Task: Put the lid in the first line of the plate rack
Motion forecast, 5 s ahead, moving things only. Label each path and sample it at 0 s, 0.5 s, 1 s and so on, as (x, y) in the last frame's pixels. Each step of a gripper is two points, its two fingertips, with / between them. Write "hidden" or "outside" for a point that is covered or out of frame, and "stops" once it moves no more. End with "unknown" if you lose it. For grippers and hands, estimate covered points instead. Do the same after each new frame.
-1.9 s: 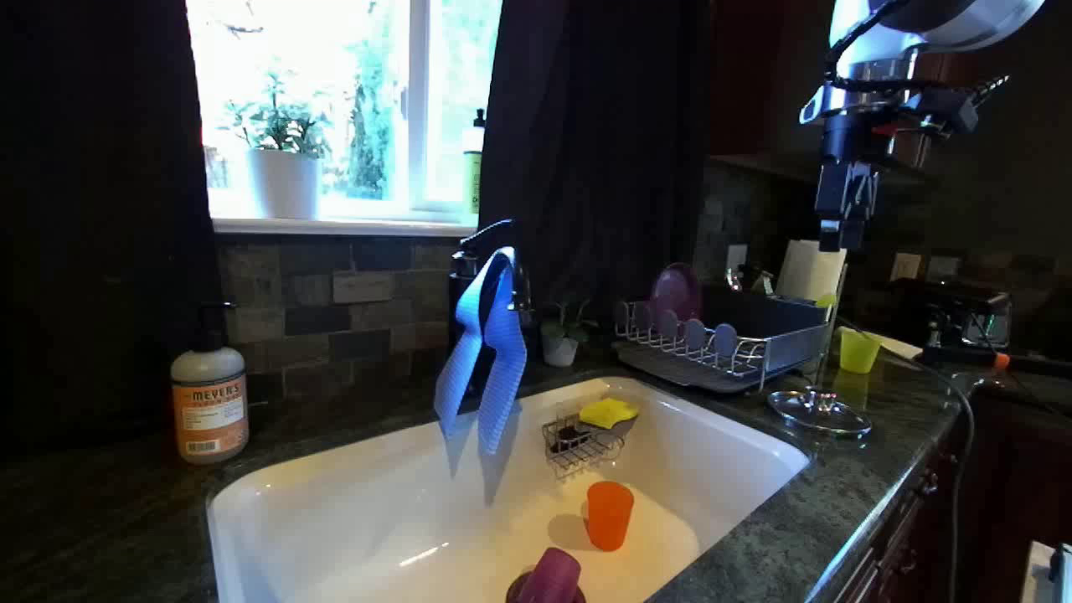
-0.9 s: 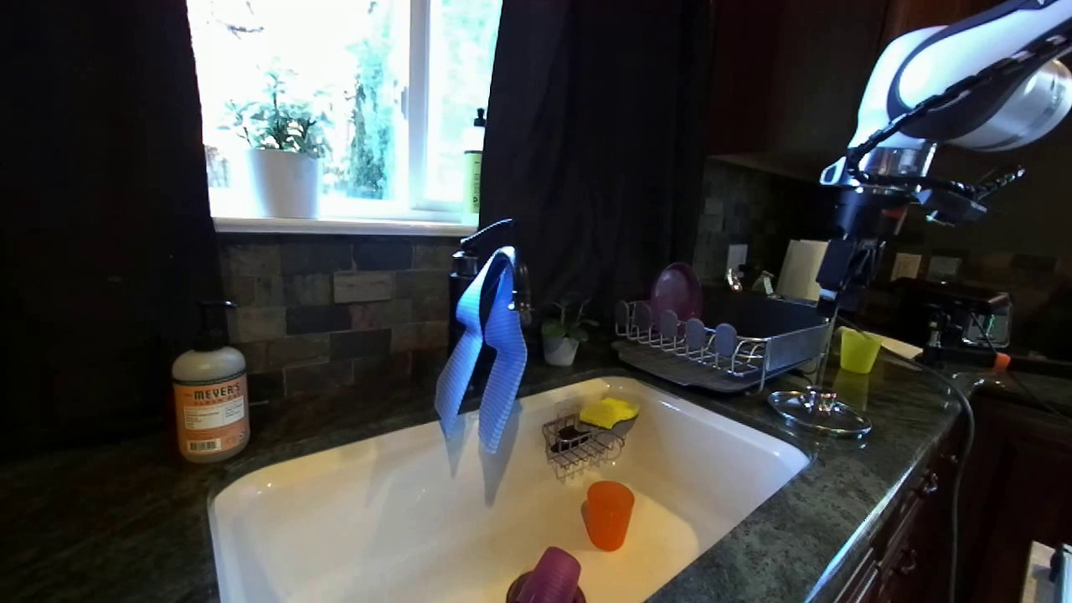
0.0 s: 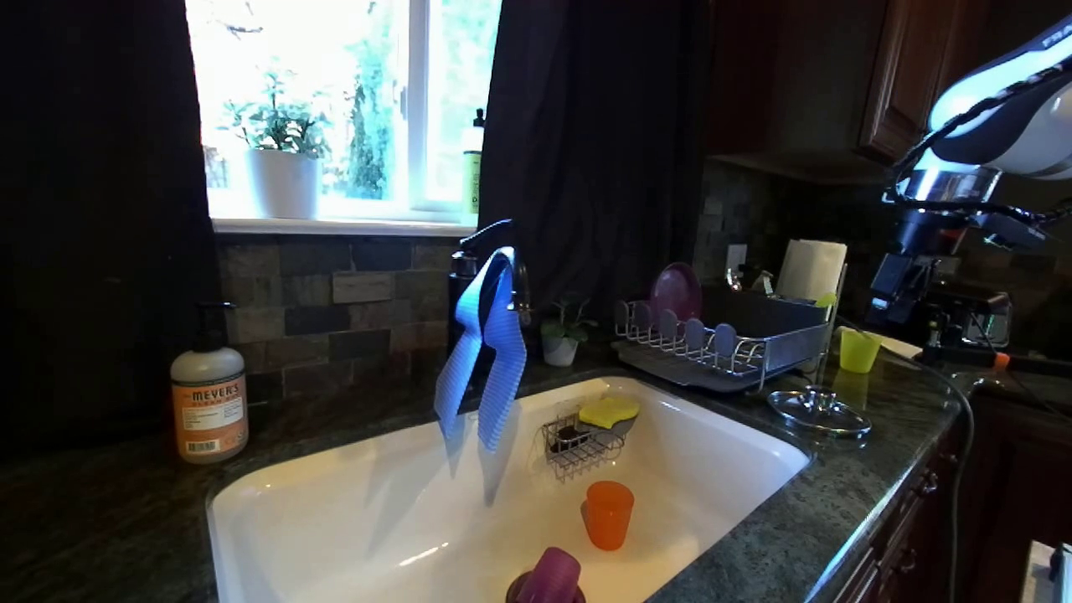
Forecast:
gripper: (895, 320)/(874, 323) (885, 341)/(865, 350) (879, 341)/(860, 351) (848, 357)/(827, 365) (827, 377)/(808, 386) (818, 392)/(796, 400) (835, 397)/(807, 405) (840, 389)/(813, 400) (832, 387)/(807, 398) (827, 392)/(806, 403) (837, 393)/(816, 404)

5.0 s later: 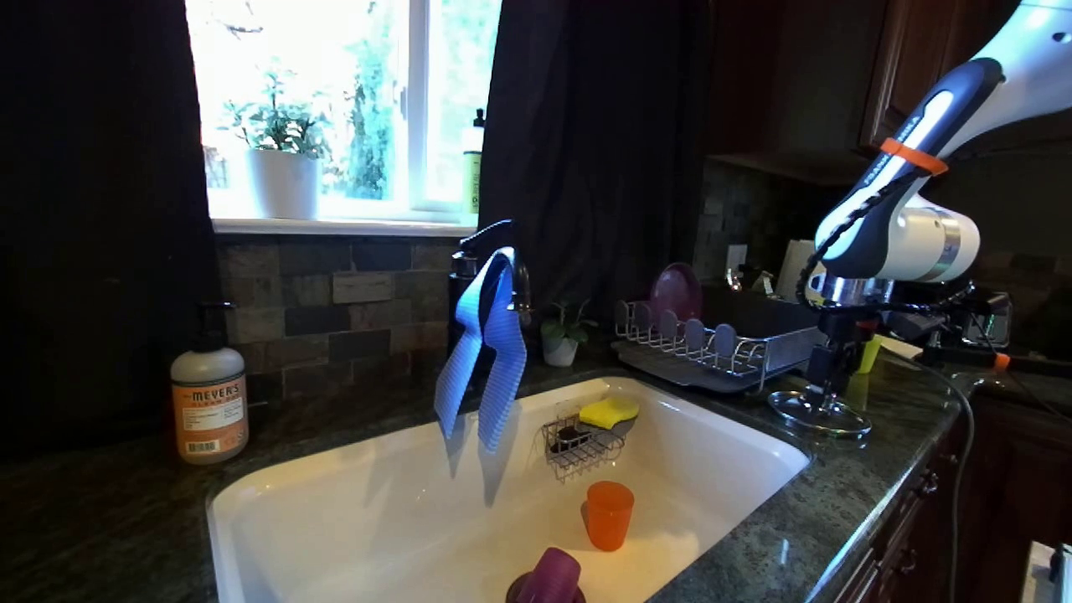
glass pot lid: (819, 410) (819, 410) (819, 410) (818, 410) (817, 410) (817, 410) (817, 409) (826, 392) (837, 372) (847, 353) (819, 308)
gripper: (837, 393)/(816, 404) (849, 387)/(831, 400) (841, 376)/(822, 390) (831, 375)/(814, 388) (831, 375)/(813, 388) (830, 380)/(813, 392) (826, 390)/(816, 398) (825, 389)/(816, 396) (840, 370)/(831, 377) (855, 335)/(846, 340) (836, 294)/(824, 296)

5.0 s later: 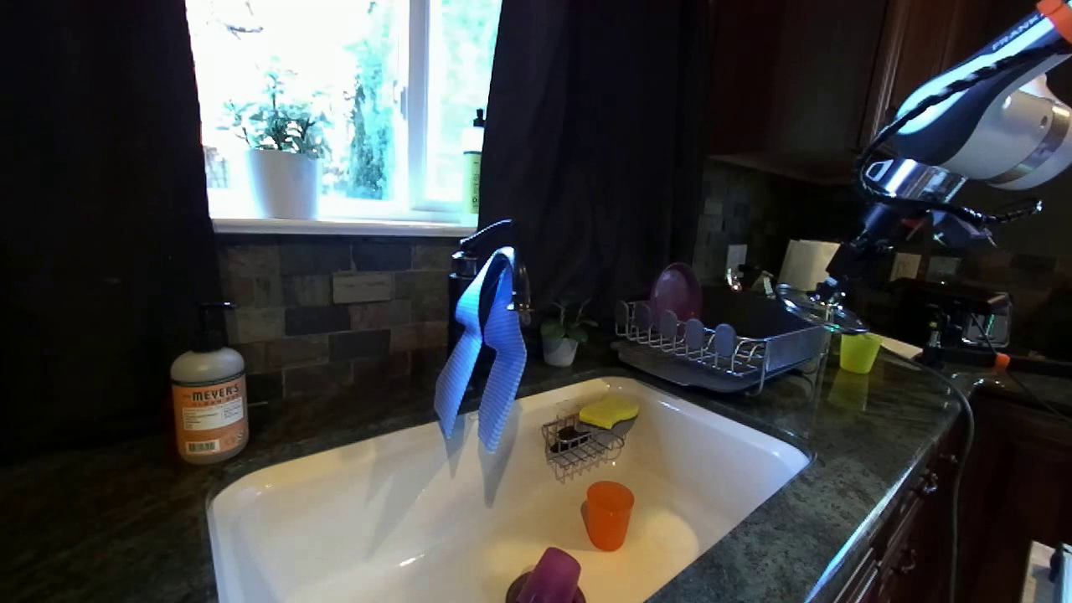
glass pot lid: (819, 308) (764, 269) (743, 257) (745, 260) (745, 273) (741, 281) (727, 281) (719, 279) (700, 296) (719, 295) (720, 300)
gripper: (836, 294)/(824, 296) (780, 254)/(767, 255) (758, 248)/(745, 247) (765, 249)/(749, 246) (766, 267)/(749, 259) (761, 278)/(744, 269) (747, 281)/(732, 265) (737, 279)/(726, 260) (721, 295)/(712, 276) (738, 298)/(729, 280) (741, 304)/(733, 286)

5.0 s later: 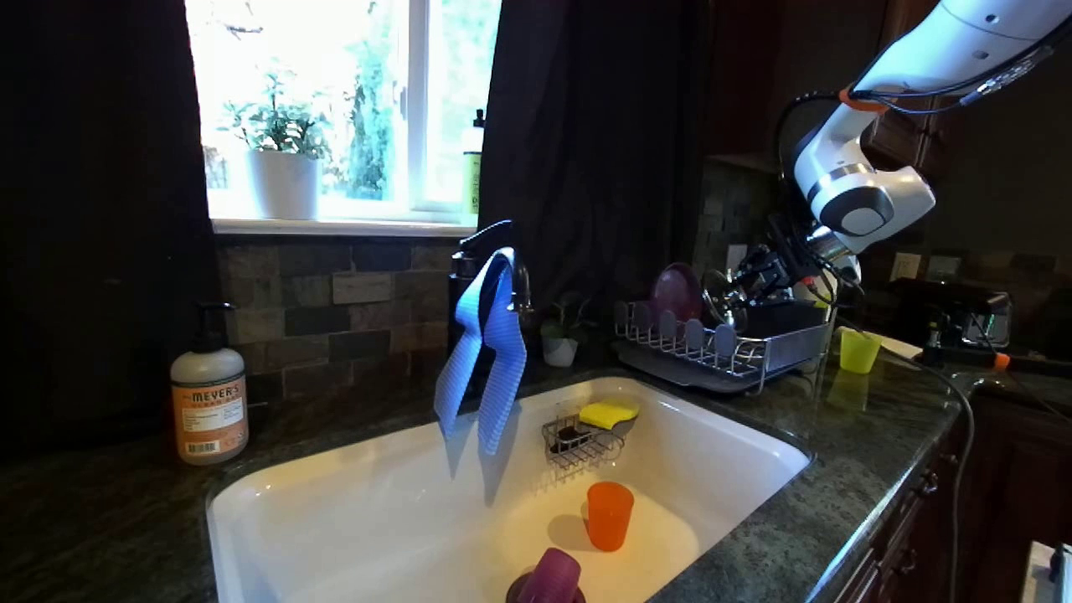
glass pot lid: (720, 300) (714, 298) (702, 302) (700, 302) (706, 298) (710, 285) (712, 285) (708, 301) (704, 312) (703, 319) (702, 326)
gripper: (741, 304)/(733, 286) (731, 303)/(723, 284) (715, 309)/(707, 290) (716, 308)/(709, 289) (720, 307)/(713, 288) (729, 284)/(723, 264) (724, 292)/(718, 272) (722, 308)/(716, 288) (720, 318)/(715, 298) (743, 319)/(733, 285) (748, 284)/(735, 246)

